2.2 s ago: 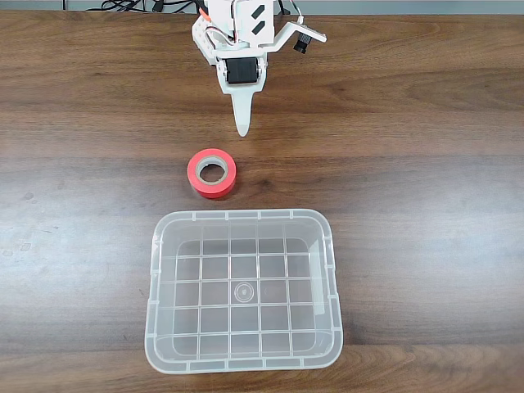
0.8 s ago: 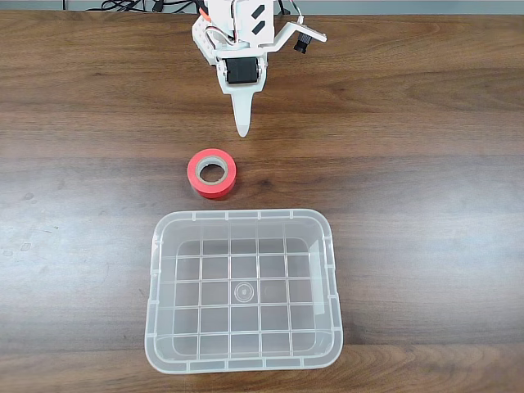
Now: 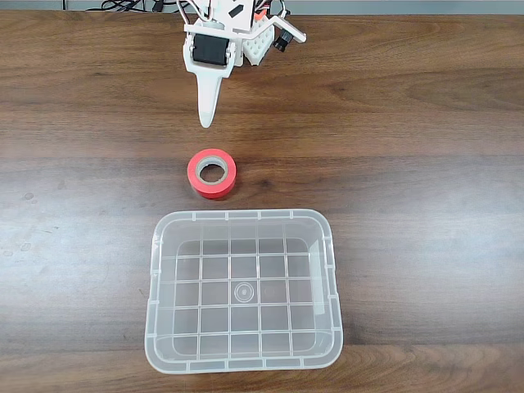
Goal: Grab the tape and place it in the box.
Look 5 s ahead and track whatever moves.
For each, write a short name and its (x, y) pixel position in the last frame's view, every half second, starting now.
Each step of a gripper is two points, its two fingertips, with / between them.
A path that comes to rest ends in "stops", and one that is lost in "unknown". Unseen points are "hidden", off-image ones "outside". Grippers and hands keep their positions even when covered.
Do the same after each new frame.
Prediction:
red tape roll: (212, 173) (212, 173) (212, 173) (212, 173) (212, 173) (212, 173) (212, 173) (211, 171) (210, 163) (216, 170) (235, 197)
gripper: (205, 130)/(205, 130) (203, 78)/(203, 78) (205, 104)/(205, 104) (214, 155)/(214, 155) (214, 158)/(214, 158) (207, 147)/(205, 160) (204, 155)/(203, 169) (210, 151)/(209, 161) (211, 150)/(211, 155) (206, 133)/(206, 137) (213, 118)/(213, 122)

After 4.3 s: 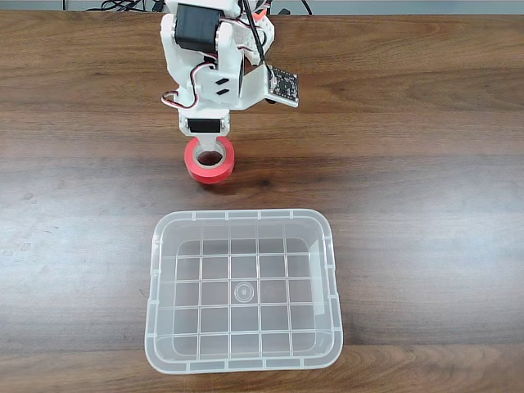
red tape roll: (209, 159) (228, 186) (246, 214) (265, 242) (264, 284) (266, 300) (269, 310) stops
gripper: (211, 141)/(210, 146) (213, 121)/(213, 125) (235, 115)/(236, 118) (260, 215)/(261, 220) (260, 265)/(261, 271) (260, 269)/(263, 281) (257, 264)/(259, 277) (254, 200)/(254, 200) (239, 81)/(239, 81) (238, 105)/(238, 105) (238, 132)/(238, 132)

